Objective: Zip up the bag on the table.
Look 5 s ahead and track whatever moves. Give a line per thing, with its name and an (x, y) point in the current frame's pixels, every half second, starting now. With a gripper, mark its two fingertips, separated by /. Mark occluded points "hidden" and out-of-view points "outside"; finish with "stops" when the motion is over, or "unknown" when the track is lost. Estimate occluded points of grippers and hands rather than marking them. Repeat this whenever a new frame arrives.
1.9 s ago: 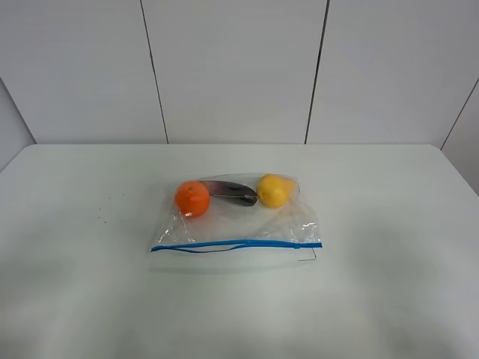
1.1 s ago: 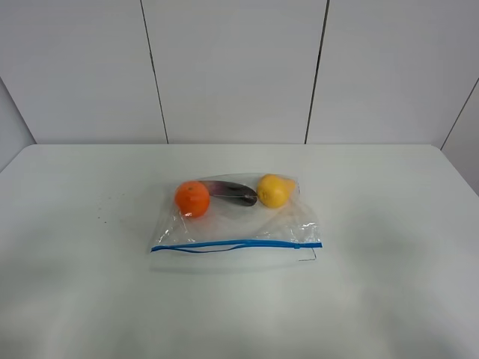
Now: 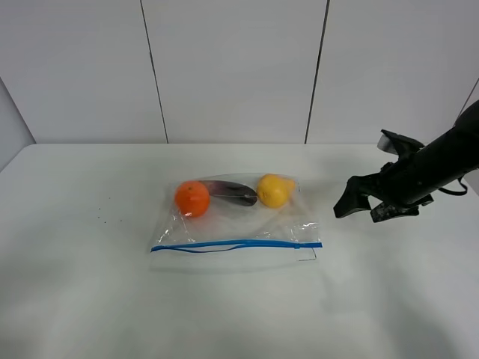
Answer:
clear bag of produce with blue zipper: (237, 214) (237, 214) (236, 213) (236, 213) (229, 200) (224, 187) (226, 178) (228, 176) (223, 187) stops
right gripper: (336, 217)/(373, 221) (312, 227)/(334, 239) (308, 230)/(321, 239) (303, 233)/(308, 239) (293, 214)/(295, 220) (287, 192)/(288, 198) (288, 173)/(289, 179) (287, 165)/(287, 172) (271, 171)/(272, 178) stops

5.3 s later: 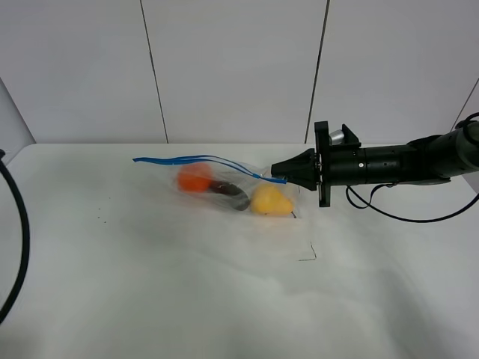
left gripper: outside (44, 129)/(38, 143) (129, 120)/(133, 164) (202, 128)/(208, 182) (253, 153)/(252, 193) (263, 158)/(261, 192) (258, 159)/(258, 187) (260, 163)/(259, 183) (265, 169)/(263, 179) (255, 173)/(254, 177) (201, 169)/(201, 173)

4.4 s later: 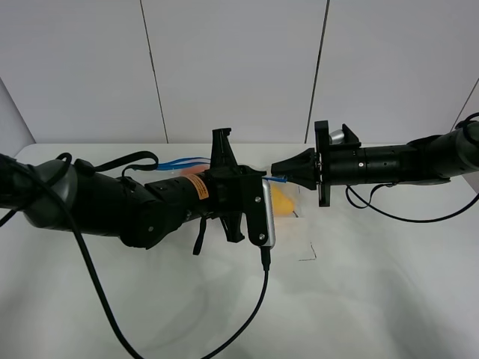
left gripper: (266, 174)/(265, 178) (212, 170)/(211, 174) (162, 167)/(163, 171) (134, 166)/(135, 170) (130, 166)/(132, 170) (120, 164)/(125, 170) (110, 162)/(119, 171) (107, 165)/(115, 176) (122, 183)/(110, 192) (105, 181)/(66, 180) (80, 205)/(32, 204)

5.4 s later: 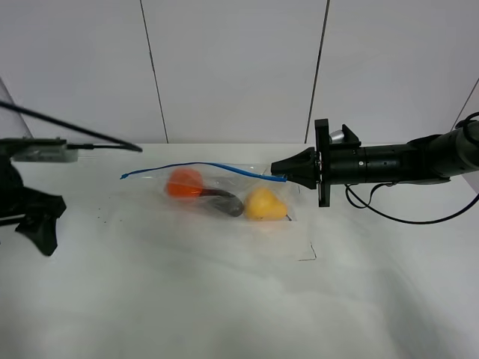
clear bag of produce with blue zipper: (217, 191) (217, 191) (217, 191) (217, 191) (217, 193) (214, 200) (209, 230) (208, 236) stops
right gripper: (272, 167)/(272, 174) (272, 167)/(272, 174) (272, 167)/(272, 174) (272, 167)/(272, 174) (272, 170)/(272, 177) (268, 165)/(285, 199) (316, 173)/(354, 182) (355, 174)/(401, 173) (381, 207)/(434, 204) (424, 291)/(474, 291) (442, 337)/(478, 340)

